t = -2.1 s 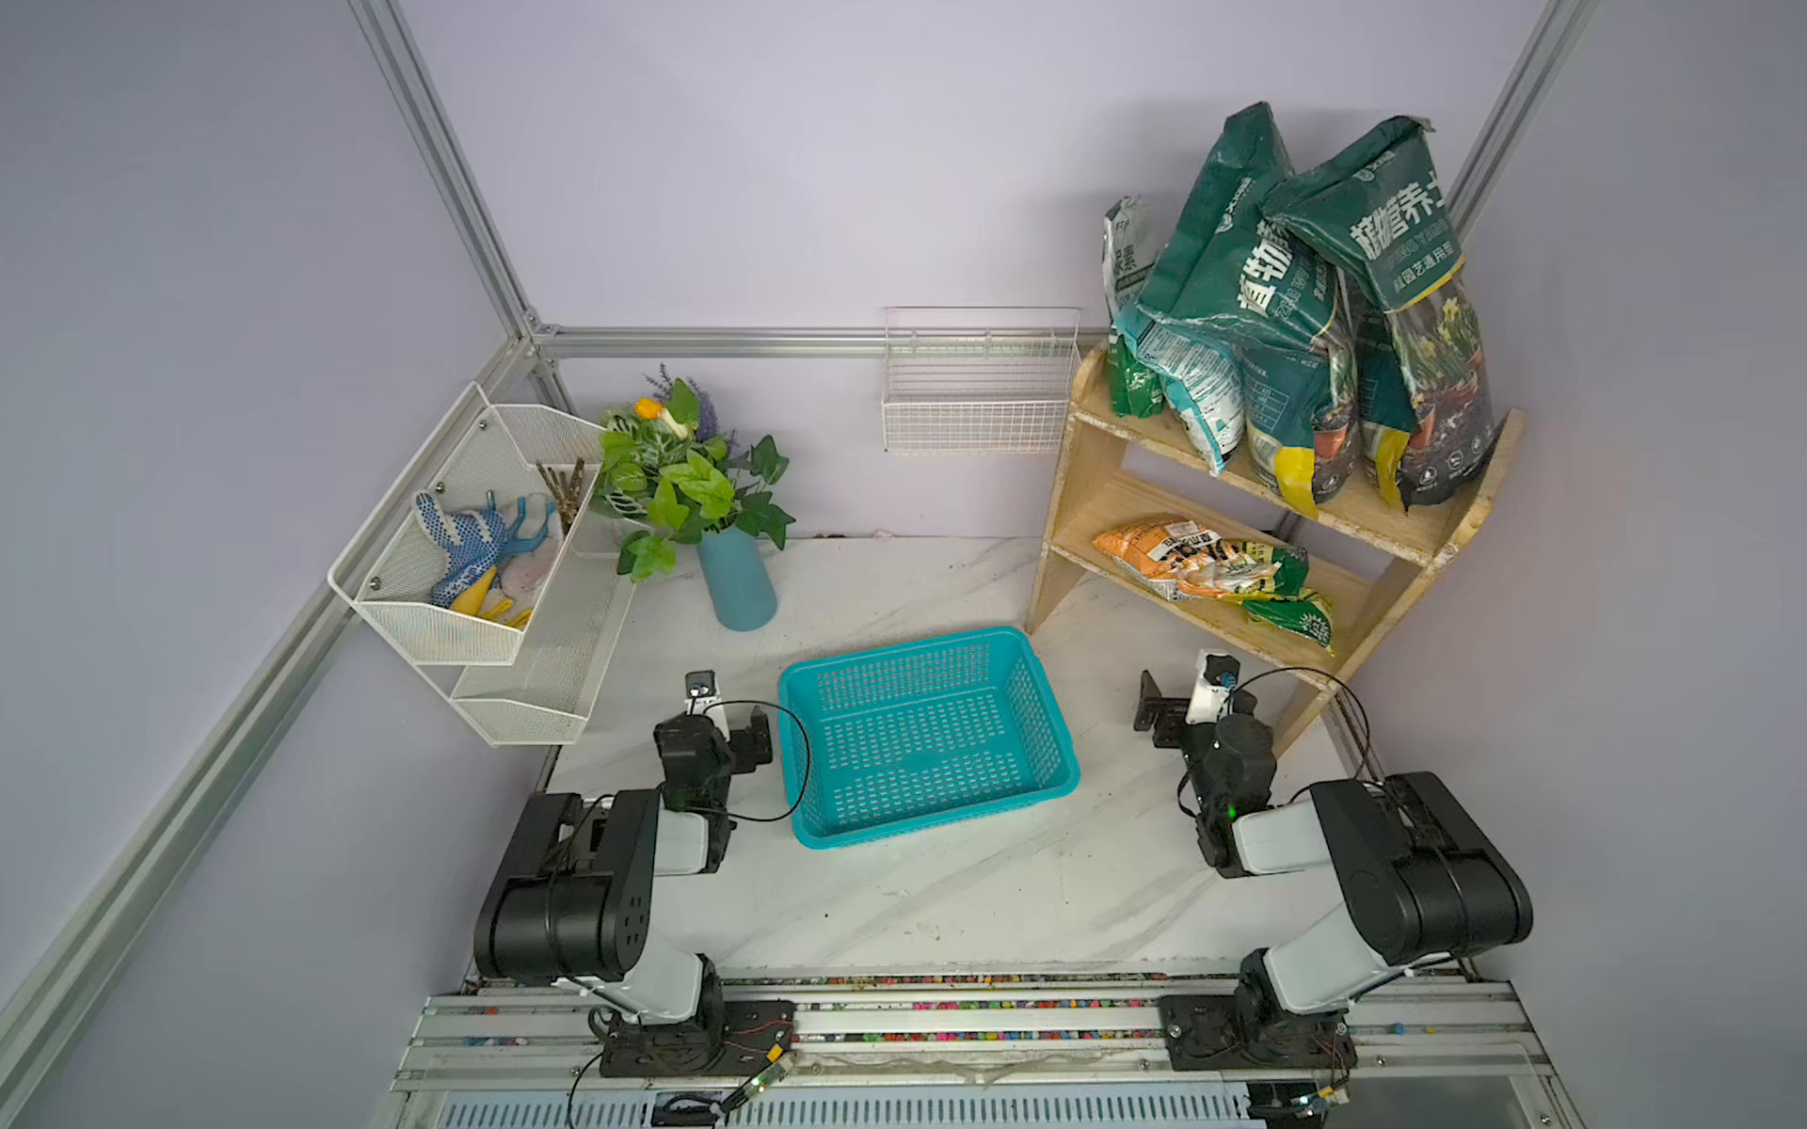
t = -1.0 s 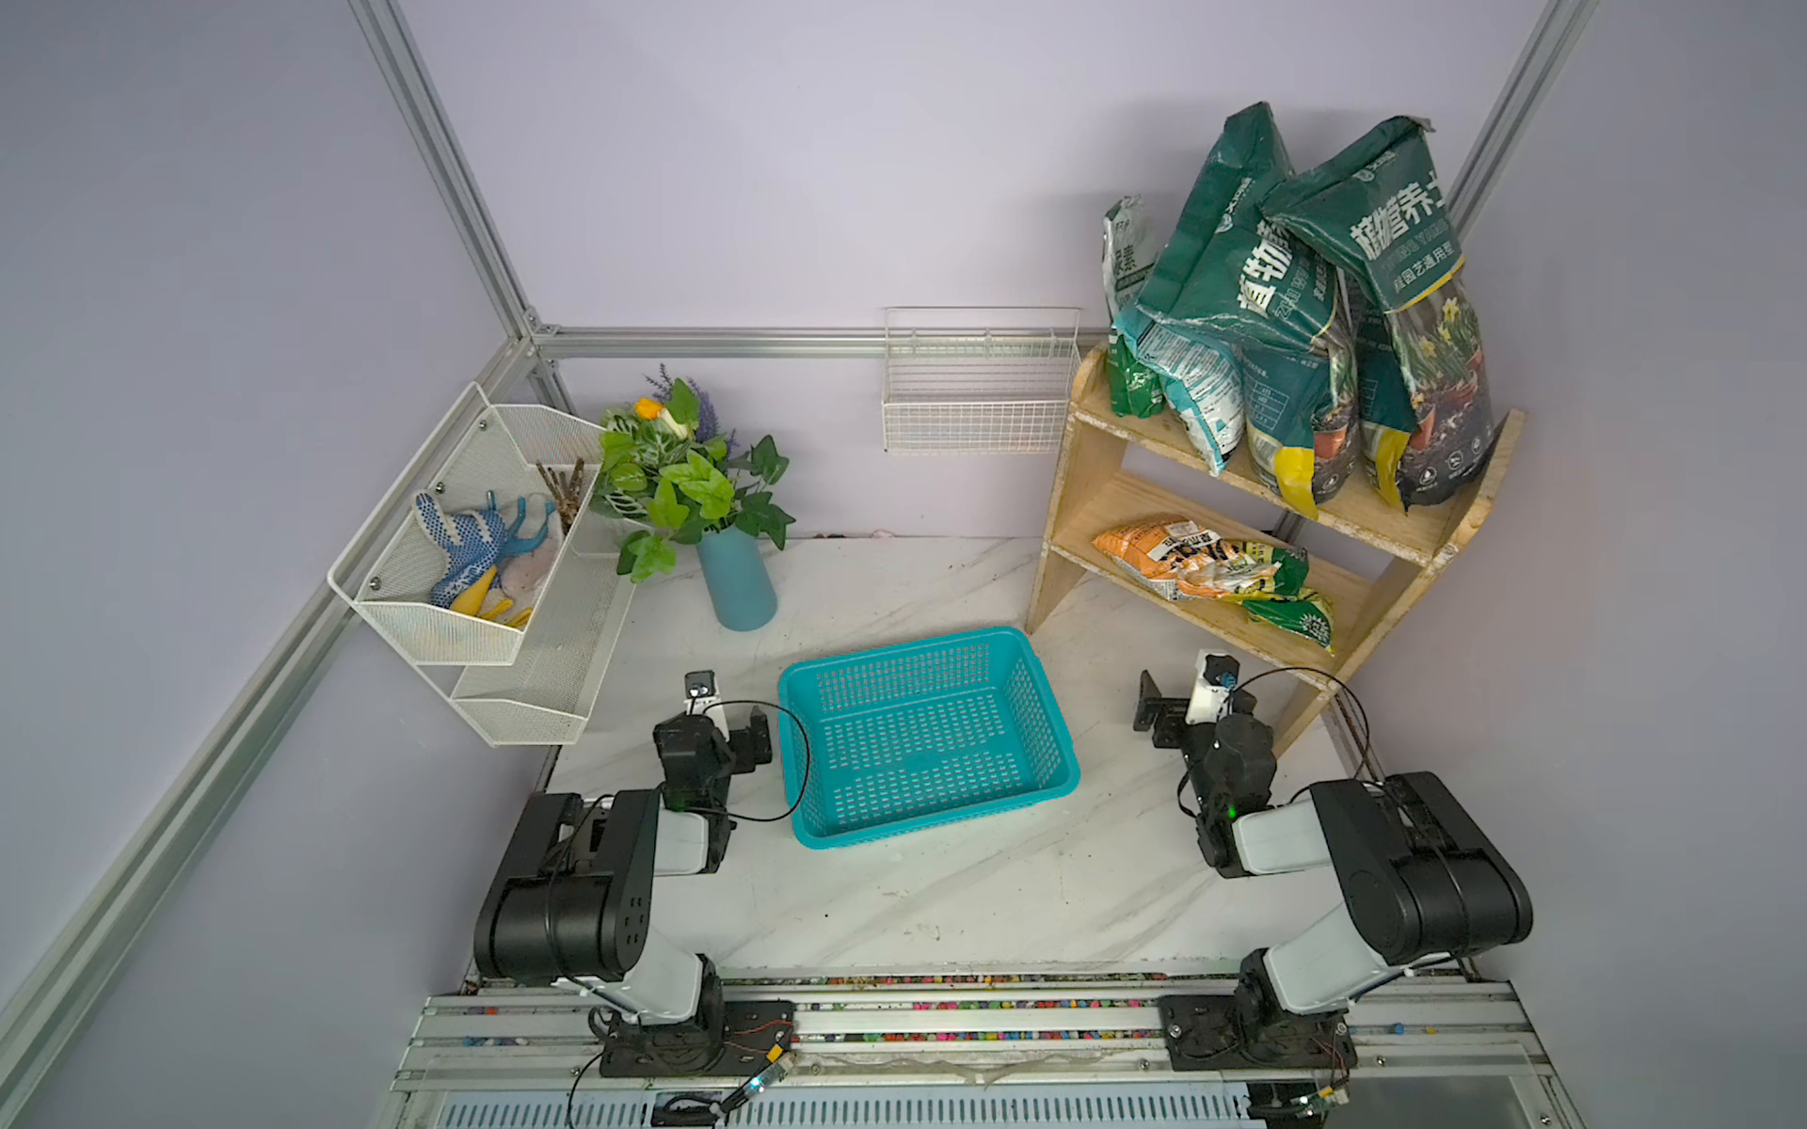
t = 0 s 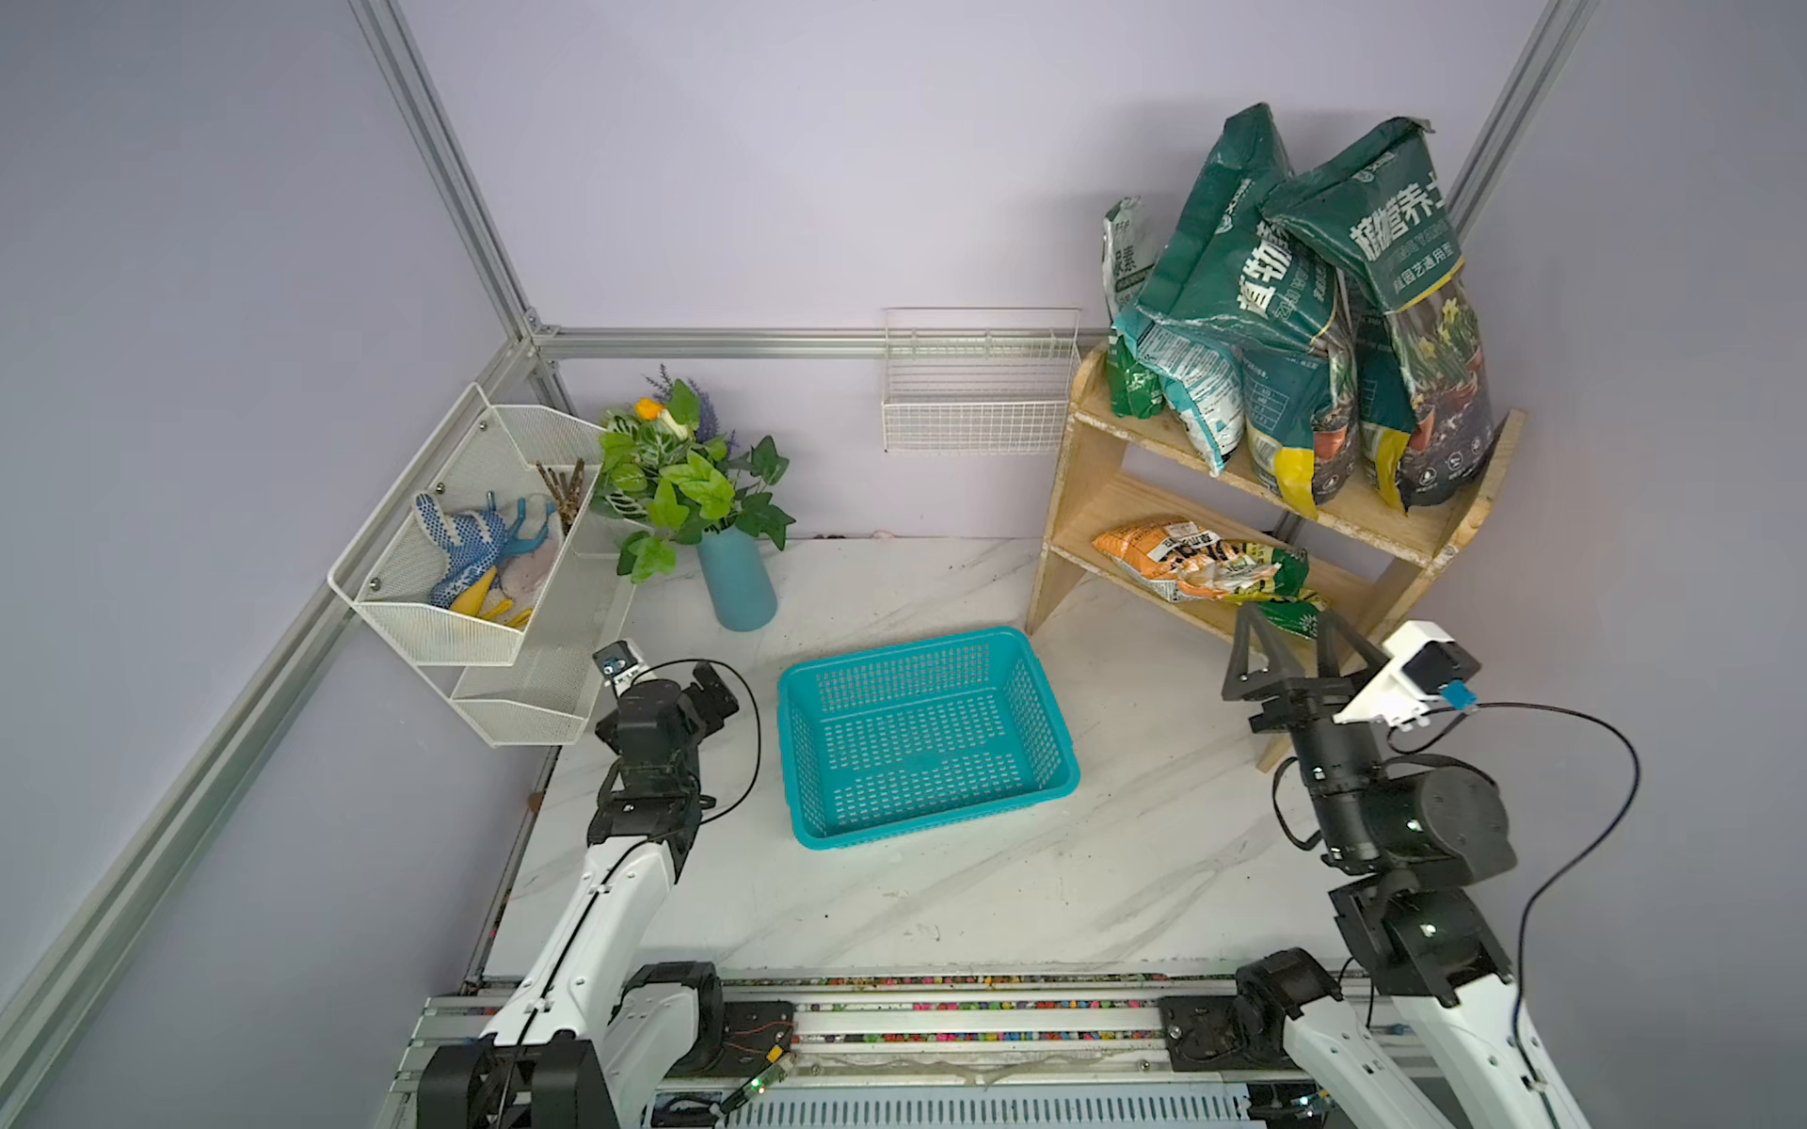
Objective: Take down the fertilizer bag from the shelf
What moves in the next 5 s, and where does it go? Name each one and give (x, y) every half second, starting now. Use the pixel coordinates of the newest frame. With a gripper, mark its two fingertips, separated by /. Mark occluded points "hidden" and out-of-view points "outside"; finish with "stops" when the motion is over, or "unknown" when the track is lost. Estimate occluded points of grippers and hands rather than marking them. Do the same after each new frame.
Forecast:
large dark green soil bag: (1400, 313) (1400, 313) (1400, 313) (1400, 313) (1397, 313) (1395, 313) (1432, 320) (1480, 337) (1472, 410) (1380, 507) (1251, 553)
robot's left gripper: (634, 700)/(703, 661) (667, 672)/(709, 615) (682, 686)/(731, 642) (691, 723)/(745, 684) stops
robot's right gripper: (1247, 603)/(1322, 608) (1349, 503)/(1440, 518) (1377, 382)/(1493, 408) (1392, 357)/(1497, 377) (1321, 351)/(1427, 366) (1384, 357)/(1388, 357) (1406, 361)/(1410, 361) (1493, 403)/(1498, 405) (1499, 460)/(1503, 461) (1420, 570)/(1423, 571) (1290, 592)/(1292, 592)

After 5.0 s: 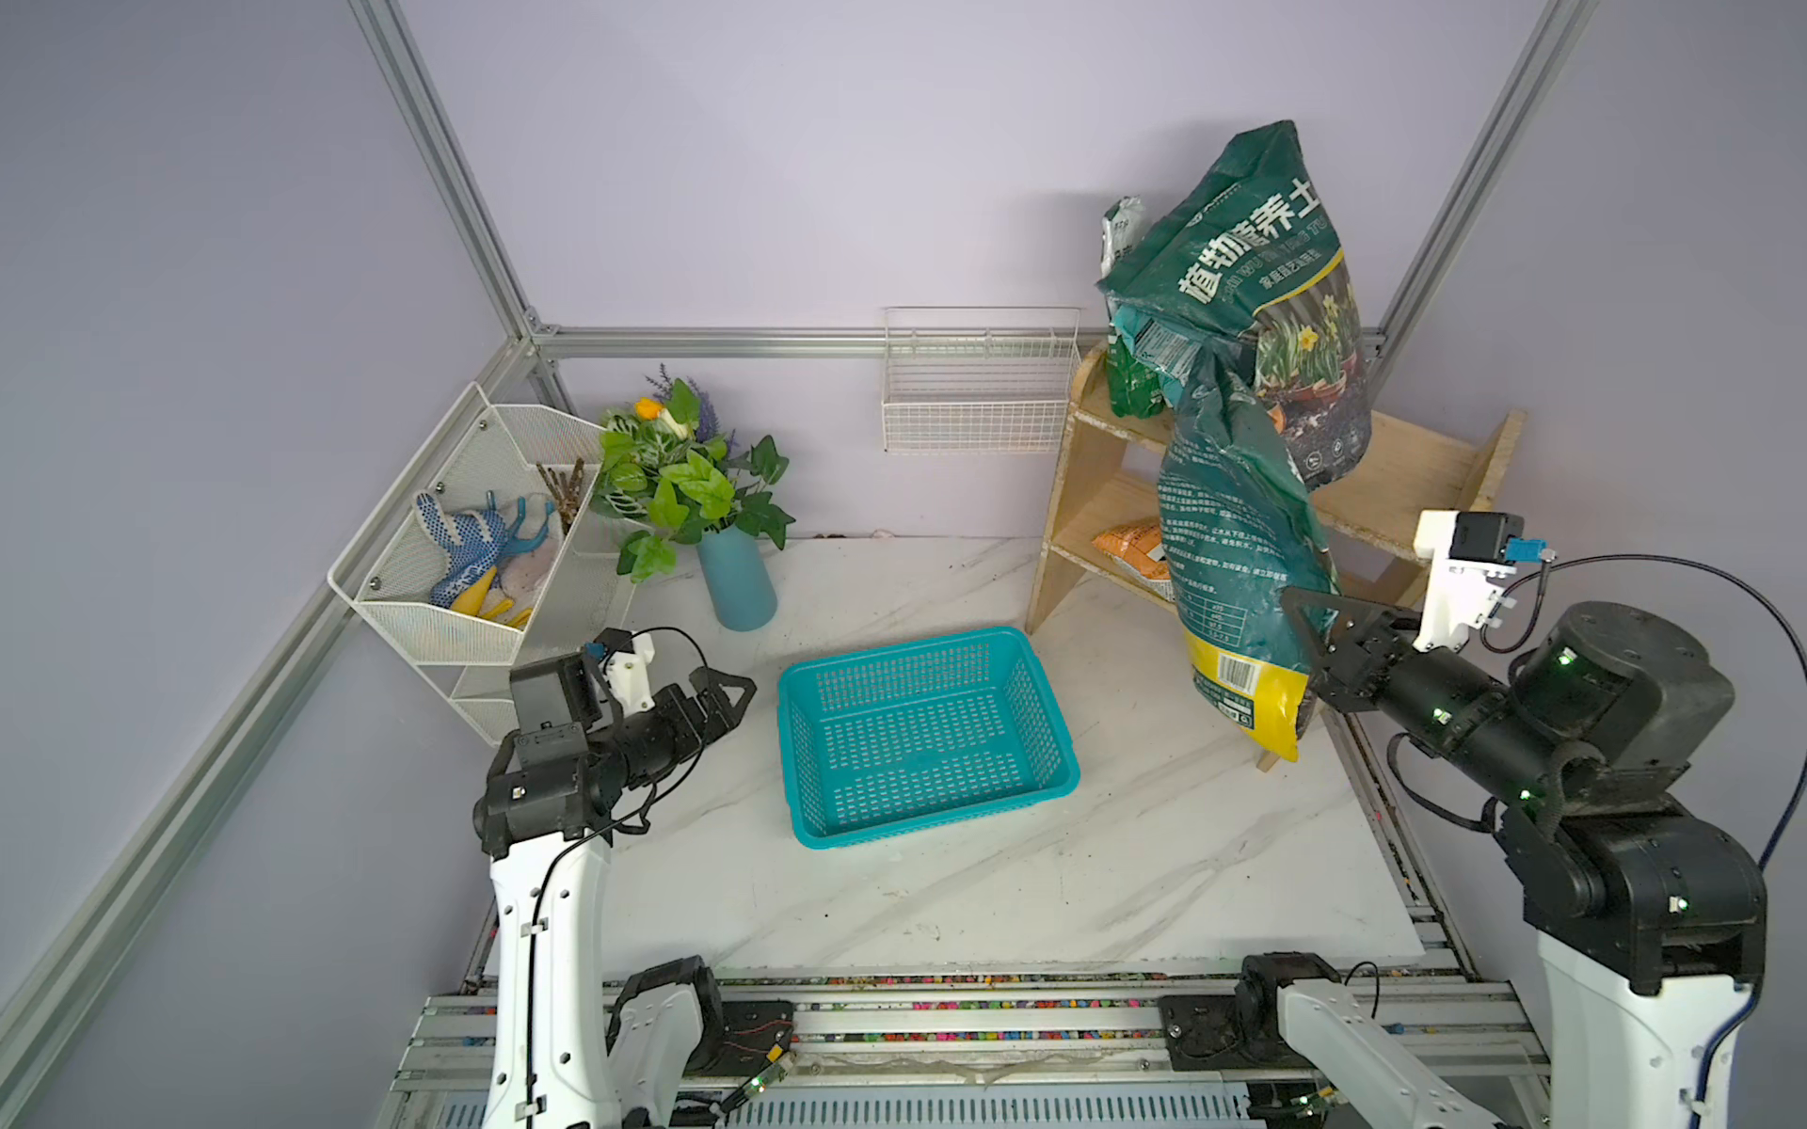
large dark green soil bag: (1242, 556) (1256, 567) (1206, 548) (1046, 607) (932, 635) (861, 634) (823, 645) (815, 657) (808, 669) (779, 675) (771, 679)
turquoise plastic basket: (926, 734) (926, 734) (926, 734) (926, 734) (926, 734) (926, 734) (924, 734) (916, 732) (903, 728) (889, 728) (884, 725)
robot's left gripper: (702, 724)/(753, 685) (702, 725)/(752, 685) (702, 725)/(751, 685) (701, 726)/(749, 684) (701, 725)/(749, 684) (694, 729)/(744, 686) (689, 729)/(739, 686) (688, 729)/(737, 685) (687, 729)/(736, 685) (686, 729)/(735, 685) (666, 734)/(723, 692)
robot's right gripper: (1287, 592)/(1289, 592) (1296, 587)/(1298, 587) (1254, 568)/(1255, 568) (1068, 615)/(1070, 615) (966, 647)/(968, 646) (877, 640)/(879, 639) (846, 652)/(848, 651) (841, 665)/(842, 664) (837, 692)/(839, 691) (799, 730)/(801, 728) (769, 760)/(797, 726)

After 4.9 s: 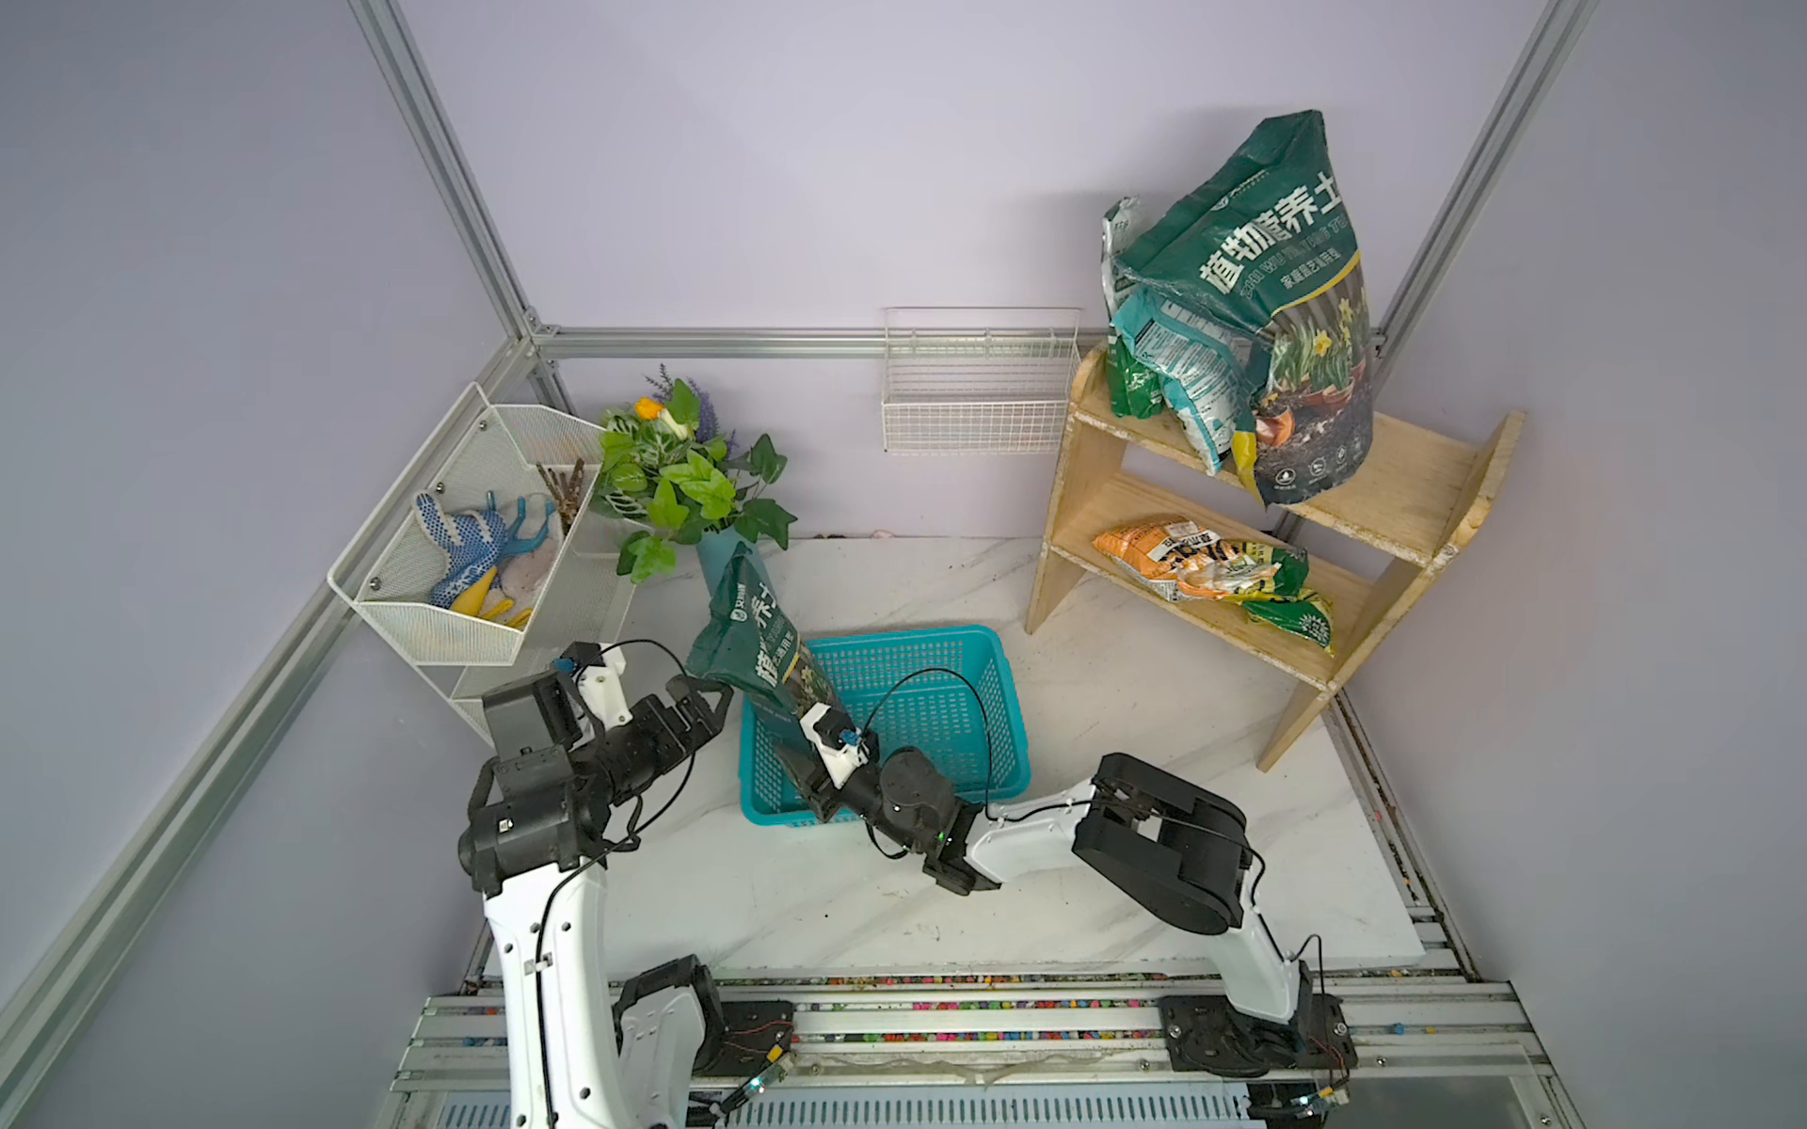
large dark green soil bag: (1271, 299) (1271, 299) (1271, 299) (1271, 299) (1271, 299) (1271, 299) (1271, 299) (1267, 304) (1271, 317) (1294, 333) (1206, 381)
robot's left gripper: (676, 731)/(728, 688) (654, 735)/(717, 699) (654, 737)/(718, 704) (650, 738)/(715, 704) (636, 742)/(703, 703) (619, 757)/(690, 713) stops
robot's right gripper: (771, 750)/(794, 724) (766, 753)/(805, 700) (746, 702)/(772, 675) (728, 727)/(762, 694) (889, 511)/(980, 484) (1175, 380)/(1296, 390) (1164, 390)/(1274, 392) (1198, 367)/(1306, 372) (1283, 356)/(1293, 357) (1322, 384)/(1332, 386) (1245, 429)/(1256, 429)

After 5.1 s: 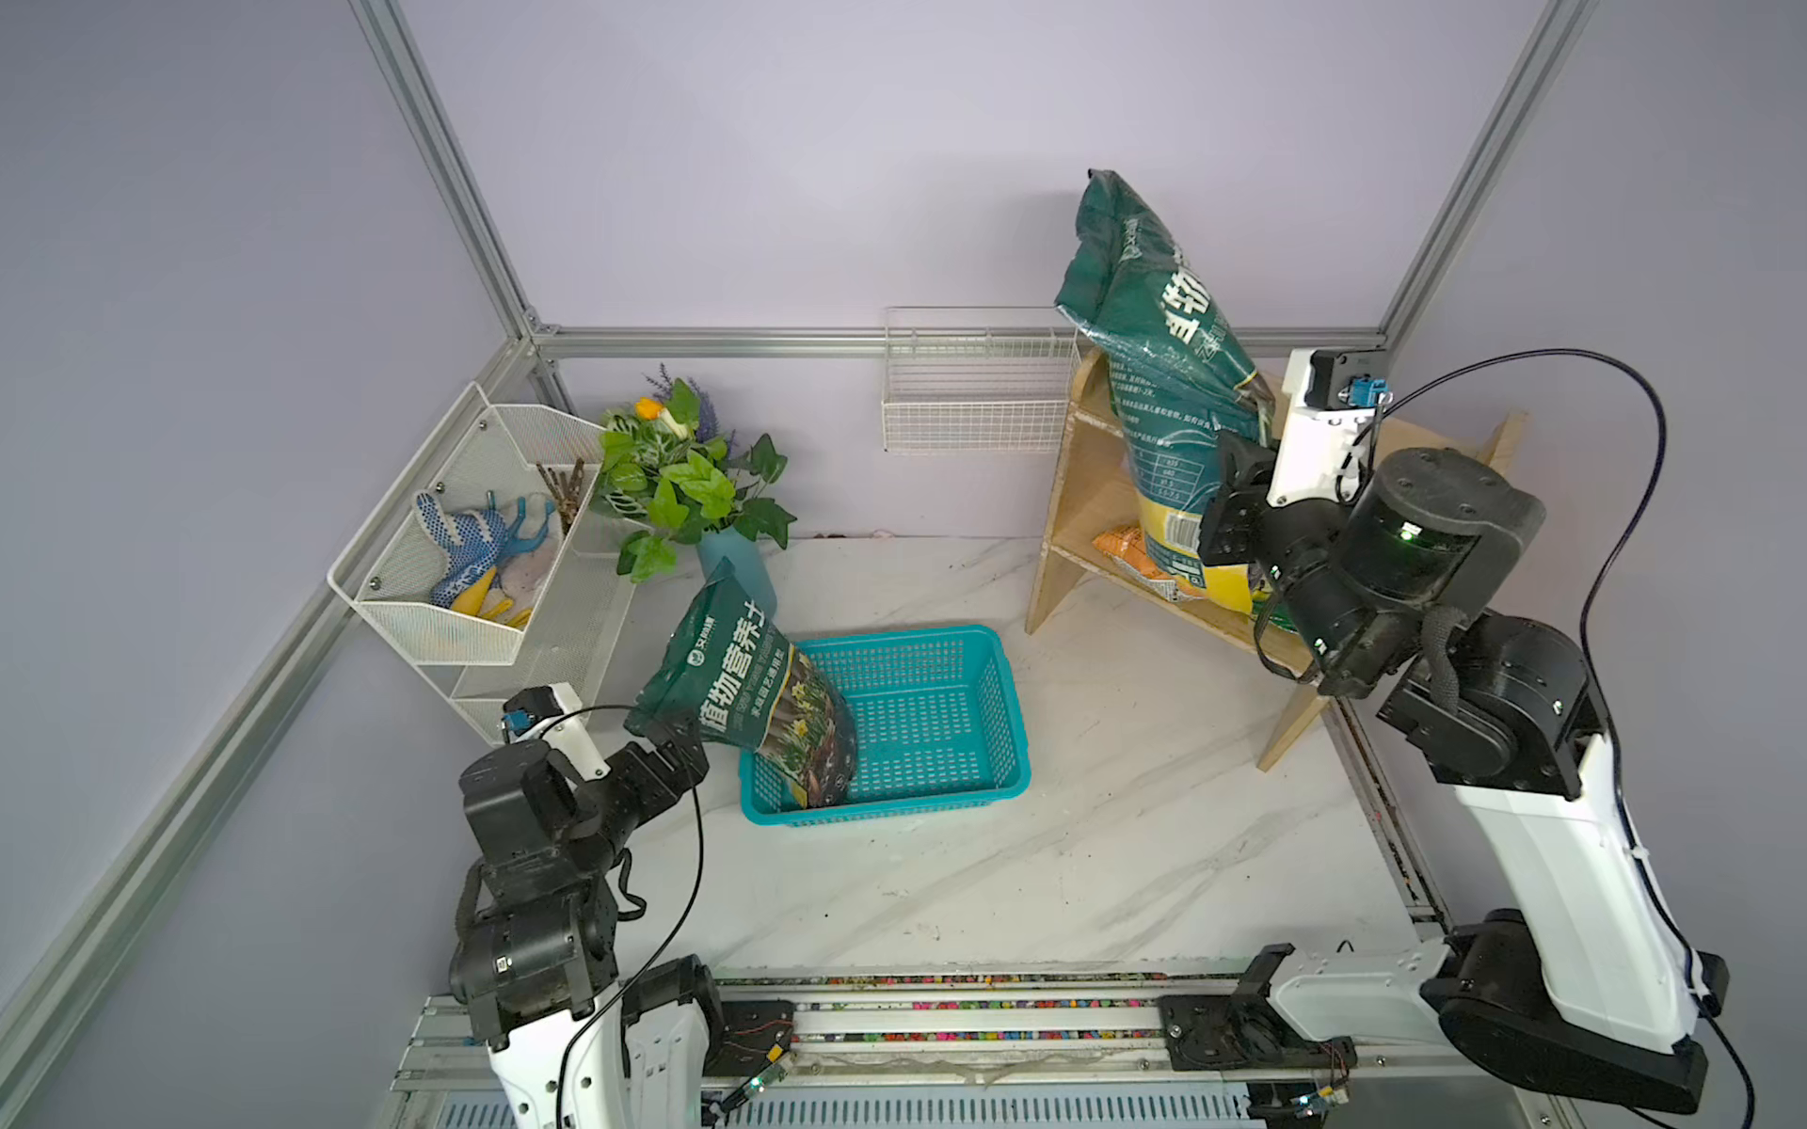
large dark green soil bag: (1183, 392) (1120, 449) (907, 578) (839, 623) (815, 641) (812, 645) (805, 660) (808, 669) stops
robot's right gripper: (1227, 436)/(1238, 435) (1163, 492)/(1173, 490) (961, 606)/(969, 602) (882, 650)/(888, 646) (854, 658)/(859, 654) (855, 675)/(861, 672) (856, 695)/(862, 692) (843, 714)/(854, 707) (783, 769)/(829, 729) (742, 778)/(787, 728) (942, 451)/(1037, 447)

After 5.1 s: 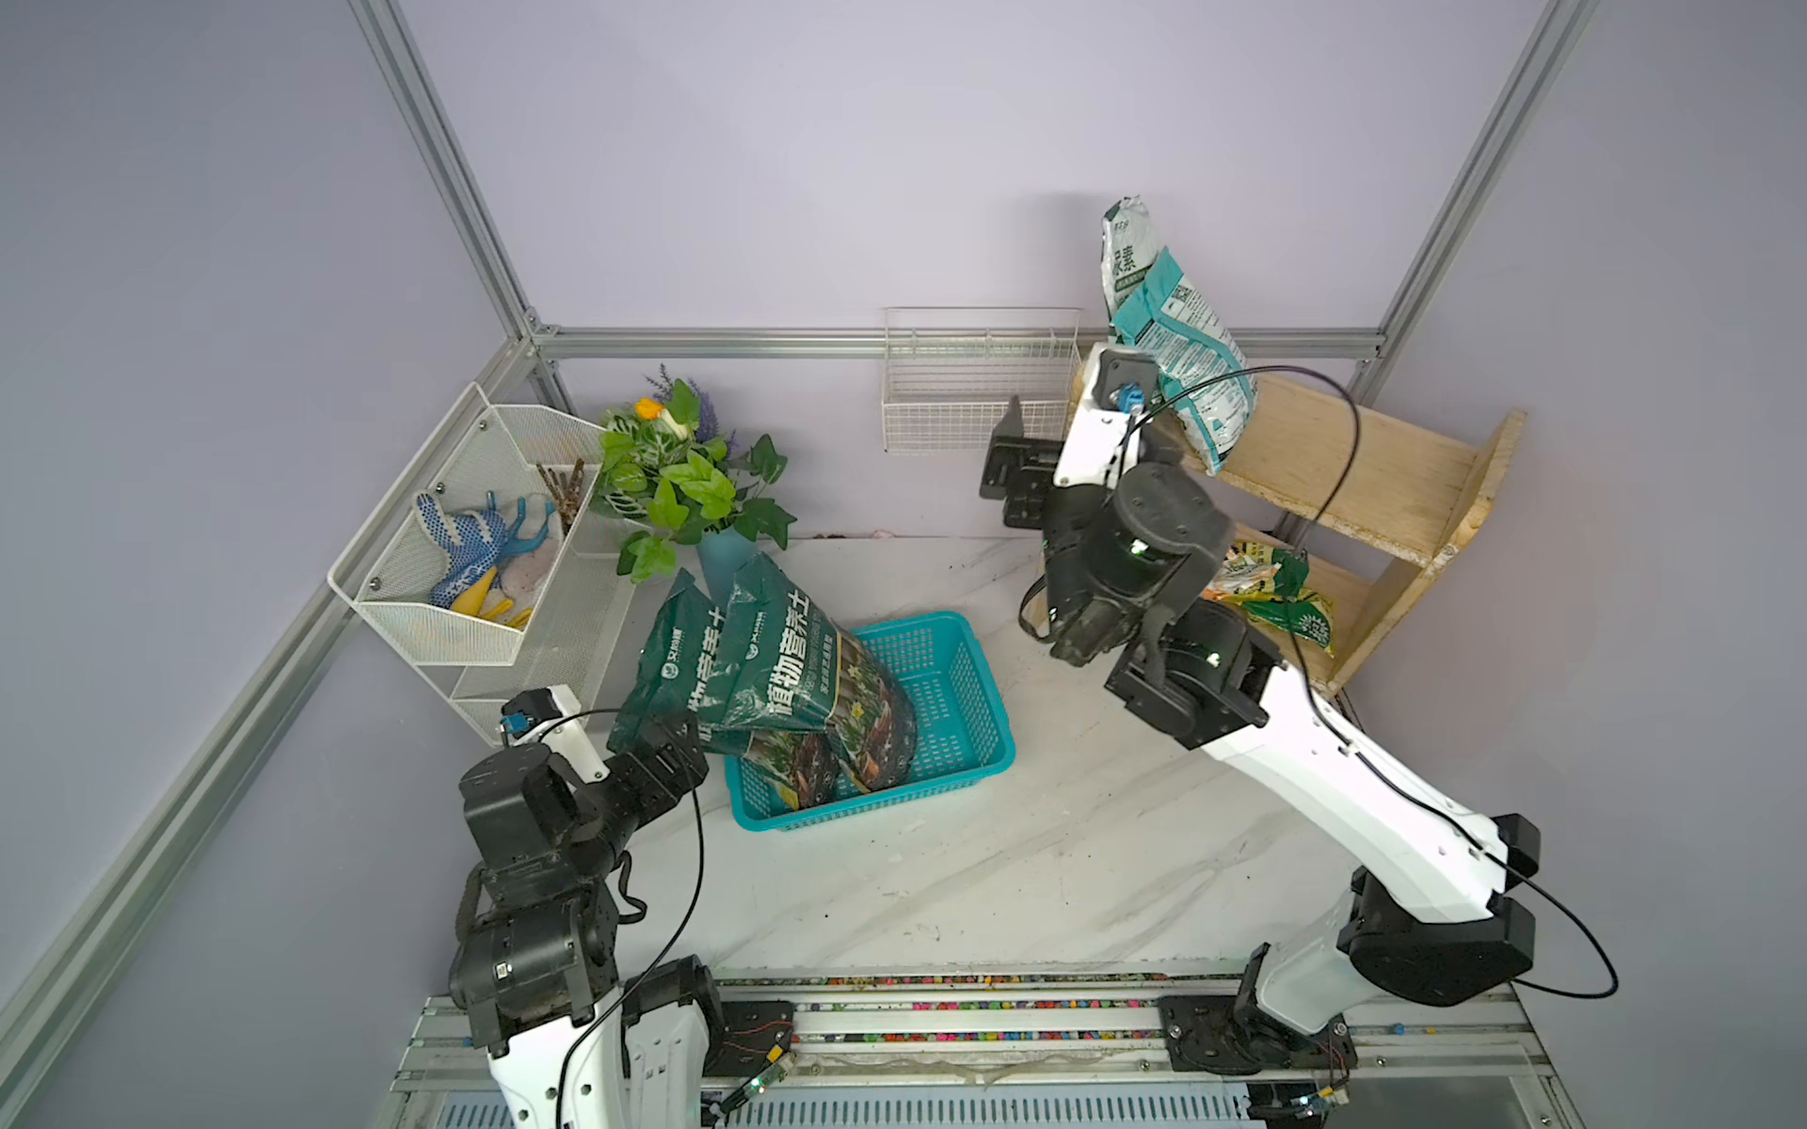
small teal and white bag: (1189, 358) (1189, 358) (1189, 358) (1189, 358) (1191, 357) (1212, 362) (1216, 369) (1204, 394) (1159, 437) (1057, 509) (940, 585)
robot's right gripper: (1007, 406)/(1118, 413) (1129, 379)/(1239, 382) (1119, 383)/(1224, 374) (1152, 381)/(1247, 374) (1164, 386)/(1250, 379) (1206, 375)/(1229, 374) (1212, 378)/(1227, 378) (1246, 399)/(1262, 400) (1168, 452)/(1183, 451) (1081, 516)/(1094, 514) (968, 587)/(978, 583)

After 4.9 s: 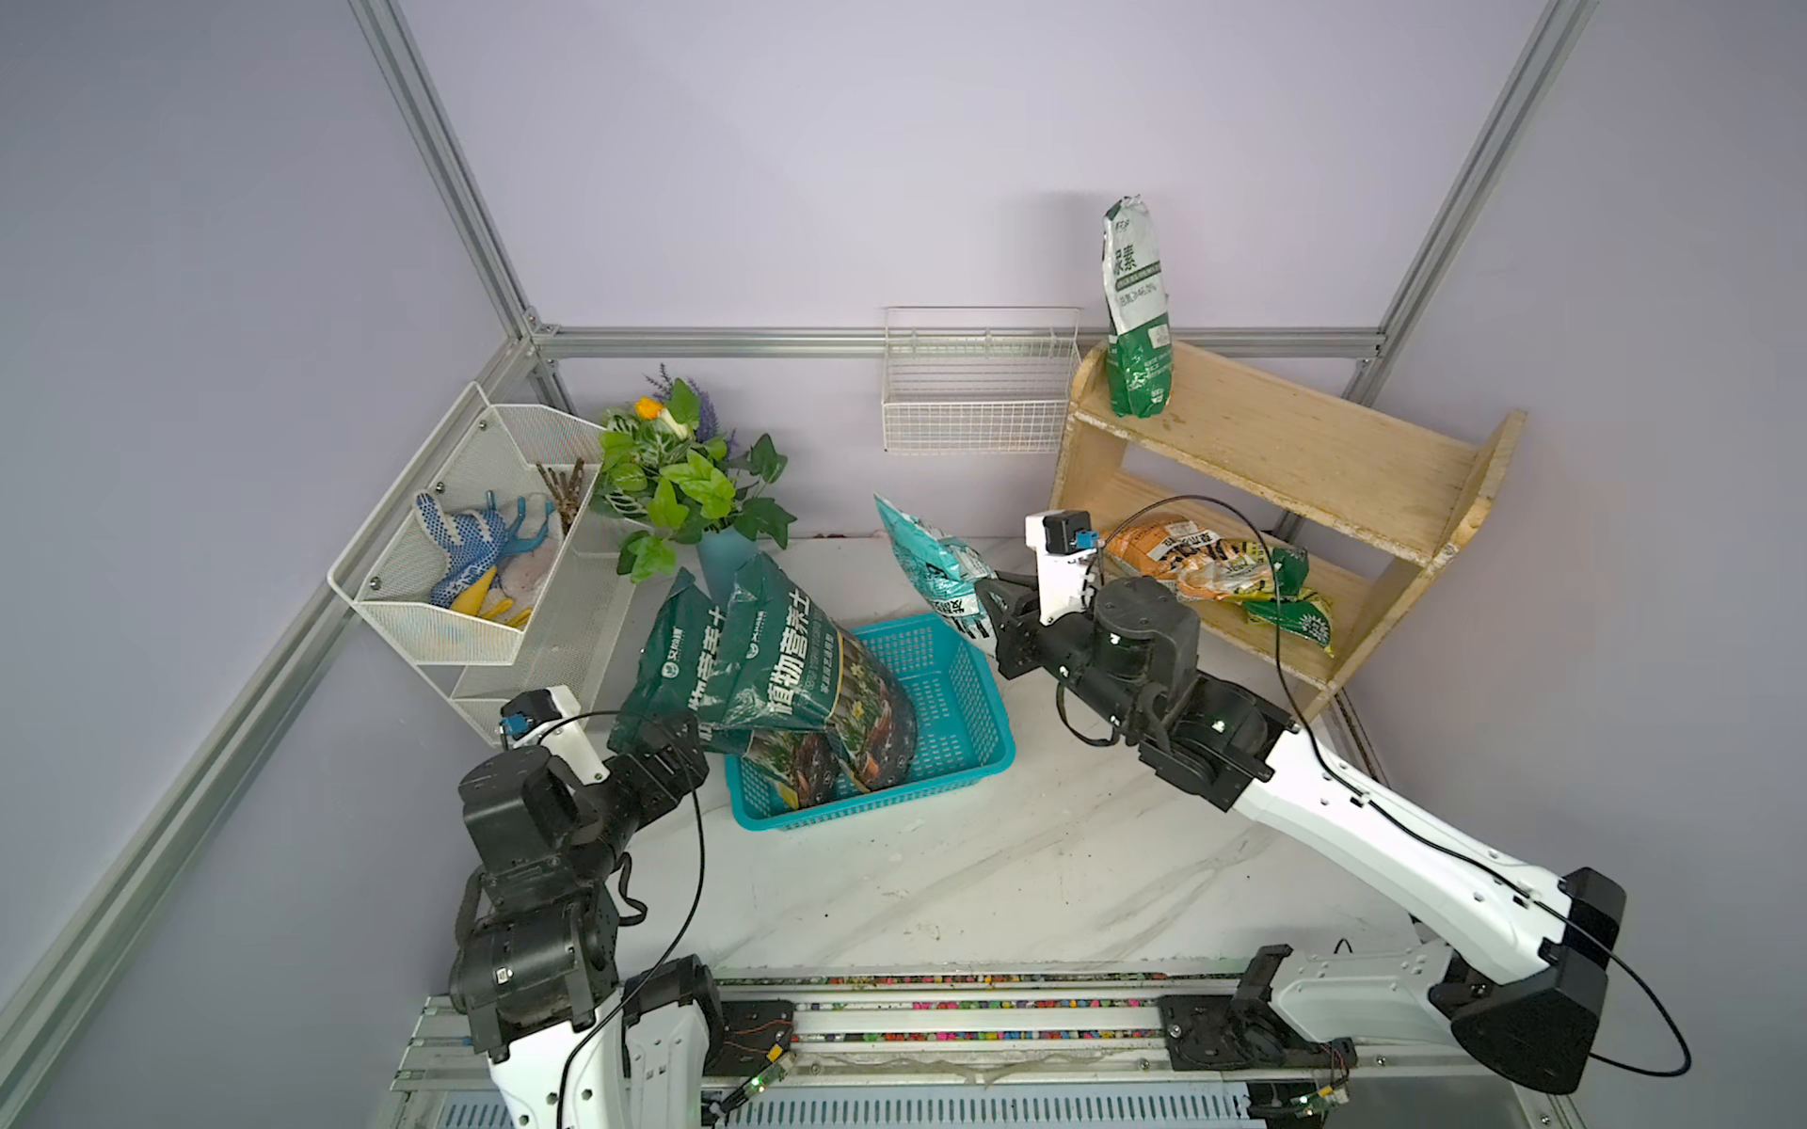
small teal and white bag: (946, 579) (915, 612) (910, 630) (905, 647) (901, 661) (903, 663) (915, 684) stops
robot's right gripper: (979, 579)/(990, 575) (942, 617)/(952, 613) (901, 643)/(910, 639) (898, 655)/(907, 652) (910, 678)/(920, 676) (887, 693)/(915, 684) (881, 668)/(919, 651) (938, 489)/(1021, 480) (1107, 342)/(1203, 354) (1086, 386)/(1172, 388) (1087, 360)/(1178, 362)

